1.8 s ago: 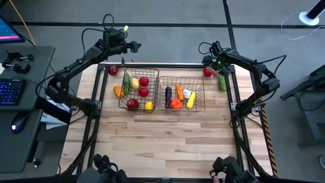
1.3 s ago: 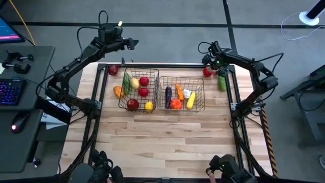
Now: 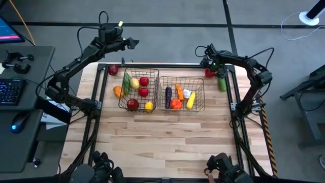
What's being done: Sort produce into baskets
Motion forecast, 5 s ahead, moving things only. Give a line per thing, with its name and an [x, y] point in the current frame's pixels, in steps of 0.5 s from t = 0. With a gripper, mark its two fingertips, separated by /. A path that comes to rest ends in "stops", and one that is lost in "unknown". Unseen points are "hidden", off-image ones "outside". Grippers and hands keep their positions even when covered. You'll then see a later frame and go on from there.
red tomato: [210, 73] [203, 73] [195, 73] [192, 80] [190, 88] [188, 96] [187, 98] [187, 98] [187, 98] [175, 92] [159, 85]
robot's right gripper: [205, 69]/[214, 75] [206, 71]/[213, 75] [196, 66]/[203, 67] [181, 95]/[186, 91] [181, 93]/[187, 87] [181, 84]/[188, 77] [185, 73]/[194, 67] [182, 98]/[191, 93] [182, 100]/[192, 95] [183, 97]/[189, 92] [158, 69]/[162, 63]

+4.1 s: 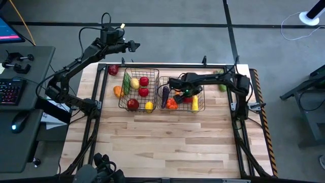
red tomato: [187, 98] [172, 91] [156, 84] [146, 79] [146, 89] [145, 95] stops
green cucumber: [222, 81] [222, 81] [222, 81] [222, 81] [222, 81] [222, 81] [222, 81] [221, 81] [219, 79] [217, 78] [212, 70]
robot's right gripper: [182, 101]/[192, 95] [182, 92]/[187, 87] [152, 75]/[156, 68] [146, 83]/[149, 77] [145, 79]/[150, 71] [177, 58]/[184, 49] [210, 69]/[221, 66] [213, 79]/[225, 78] [215, 78]/[226, 78] [214, 82]/[223, 81] [211, 72]/[215, 72]

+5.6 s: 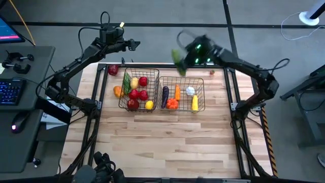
green cucumber: [179, 63] [187, 99] stops
dark red onion: [113, 70] [113, 70] [113, 70] [113, 70] [113, 70] [115, 70] [119, 71] [117, 66] [118, 48] [123, 48] [131, 61]
robot's left gripper: [132, 42]/[140, 43] [132, 42]/[140, 43] [122, 41]/[132, 42] [112, 59]/[122, 63] [110, 65]/[120, 67] [110, 70]/[120, 74] [112, 73]/[120, 78] [109, 72]/[116, 76] [113, 50]/[121, 52] [132, 65]/[139, 71] [138, 67]/[145, 74]
robot's right gripper: [176, 62]/[179, 60] [183, 93]/[187, 87] [183, 85]/[187, 79] [182, 81]/[187, 75] [182, 80]/[186, 74] [181, 79]/[185, 73] [181, 79]/[185, 72] [179, 78]/[184, 71] [178, 76]/[182, 69] [179, 77]/[183, 70] [181, 79]/[184, 72]

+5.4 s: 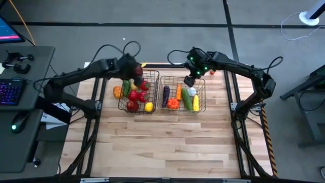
dark red onion: [137, 71] [146, 82] [149, 89] stops
small red strawberry: [212, 72] [212, 72] [212, 72] [212, 72] [212, 72] [212, 72] [212, 72] hidden hidden hidden [192, 98]
robot's left gripper: [135, 73]/[142, 78] [136, 74]/[143, 82] [134, 74]/[142, 82] [133, 75]/[143, 81] [133, 75]/[143, 80] [133, 75]/[143, 80] [133, 75]/[143, 80] [133, 75]/[142, 80] [133, 75]/[142, 80] [134, 74]/[143, 80] [128, 73]/[138, 78]
robot's right gripper: [185, 83]/[190, 77] [179, 80]/[185, 77] [198, 68]/[207, 67] [212, 67]/[220, 71] [211, 72]/[216, 74] [211, 70]/[216, 72] [210, 71]/[215, 73] [210, 65]/[213, 65] [187, 87]/[189, 86] [186, 89]/[188, 88] [188, 89]/[196, 85]

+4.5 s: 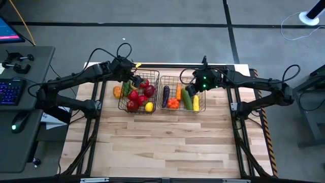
red tomato: [143, 100] [143, 100] [144, 100] [145, 100] [148, 101] [150, 101] stops
green cucumber: [187, 99] [186, 99] [187, 99] [188, 99] [191, 100] stops
dark red onion: [149, 91] [149, 91] [151, 91] [152, 91] [155, 91] stops
small red strawberry: hidden [192, 98] [193, 98] [194, 98] [197, 98] stops
black wire basket: [139, 91] [139, 91] [140, 91] [142, 91] [145, 91] stops
bronze wire basket: [182, 94] [182, 94] [183, 94] [184, 94] [187, 94] stops
robot's left gripper: [134, 74]/[143, 80] [128, 73]/[138, 78] [103, 86]/[116, 91] [108, 86]/[121, 90] [113, 89]/[126, 92] [111, 86]/[123, 88] [109, 84]/[122, 84] [112, 90]/[124, 89] [111, 92]/[123, 90] [110, 90]/[122, 88] [110, 95]/[122, 92]
robot's right gripper: [186, 89]/[188, 88] [188, 89]/[196, 85] [187, 81]/[196, 77] stops

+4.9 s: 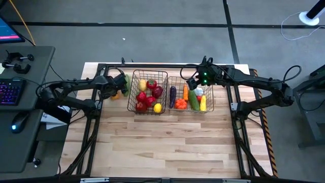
orange mango: [115, 93] [119, 80] [123, 67] [136, 65] [155, 71] [175, 76] [178, 85] [180, 91] stops
robot's left gripper: [110, 96]/[122, 92] [113, 94]/[121, 92] [113, 70]/[120, 67] [149, 69]/[154, 69] [176, 78]/[180, 82] [177, 75]/[181, 81] [174, 70]/[179, 78] [135, 57]/[146, 63] [120, 66]/[132, 68] [121, 74]/[132, 73] [120, 76]/[131, 76]
robot's right gripper: [187, 81]/[195, 77] [187, 81]/[195, 77] [187, 81]/[195, 77] [187, 80]/[194, 76] [189, 75]/[195, 72] [189, 74]/[196, 70] [188, 72]/[195, 69] [189, 71]/[196, 68] [189, 71]/[196, 68] [188, 73]/[195, 70] [185, 75]/[193, 72]

